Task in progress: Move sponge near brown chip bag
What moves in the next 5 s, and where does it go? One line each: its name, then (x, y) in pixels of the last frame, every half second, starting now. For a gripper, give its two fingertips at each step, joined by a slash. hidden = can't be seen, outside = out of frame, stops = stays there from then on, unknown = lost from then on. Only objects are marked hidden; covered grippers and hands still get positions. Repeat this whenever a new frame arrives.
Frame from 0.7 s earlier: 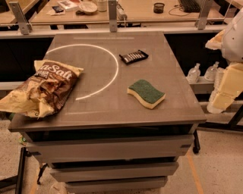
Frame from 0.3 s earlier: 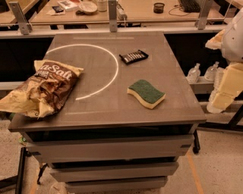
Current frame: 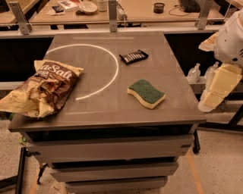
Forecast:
green and yellow sponge: (146, 94) (146, 94) (146, 94) (146, 94) (146, 94) (146, 94) (146, 94) (144, 95) (141, 94) (132, 91) (110, 92)
robot gripper: (204, 109)/(209, 84) (189, 110)/(195, 85) (173, 111)/(180, 88) (167, 110)/(175, 88) (160, 111)/(168, 90) (151, 112)/(161, 91) (143, 114)/(153, 92) (140, 108)/(149, 89) (138, 104)/(146, 86) (130, 100)/(137, 83) (110, 101)/(114, 84)

